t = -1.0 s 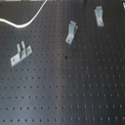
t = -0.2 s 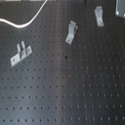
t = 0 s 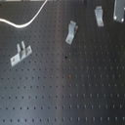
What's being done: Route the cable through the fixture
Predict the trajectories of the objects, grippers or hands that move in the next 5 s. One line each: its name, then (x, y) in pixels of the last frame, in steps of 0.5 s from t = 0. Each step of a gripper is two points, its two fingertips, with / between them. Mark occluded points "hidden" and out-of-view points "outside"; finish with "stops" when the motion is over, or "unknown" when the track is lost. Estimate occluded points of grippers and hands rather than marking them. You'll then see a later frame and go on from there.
white cable: (26, 25) (27, 24) (29, 23) (35, 18) (40, 10) (43, 6) (44, 5) (74, 3) (80, 2) stops
robot gripper: outside (110, 4)/(110, 2) (109, 4)/(108, 3) (103, 6)/(102, 4) (97, 6)/(96, 4) (93, 7)/(93, 5) (94, 8)/(93, 6) (95, 14)/(94, 11) (95, 14)/(94, 11) (95, 14)/(94, 12) (95, 15)/(94, 12)

